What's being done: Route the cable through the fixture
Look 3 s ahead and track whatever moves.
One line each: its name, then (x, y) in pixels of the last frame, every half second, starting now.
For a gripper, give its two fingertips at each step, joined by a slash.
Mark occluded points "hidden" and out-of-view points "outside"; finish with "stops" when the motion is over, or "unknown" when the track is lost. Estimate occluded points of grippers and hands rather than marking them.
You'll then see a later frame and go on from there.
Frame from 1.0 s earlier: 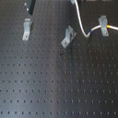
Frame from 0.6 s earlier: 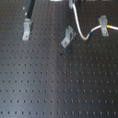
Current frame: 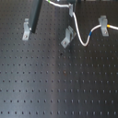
white cable with colored bands: (81, 42) (79, 42) (79, 42) (79, 40) stops
robot gripper: (72, 16)/(74, 15) (69, 20)/(71, 19) (67, 21)/(69, 20) (64, 21)/(66, 20) (62, 22)/(64, 21) (63, 23)/(65, 21) (64, 23)/(66, 22)

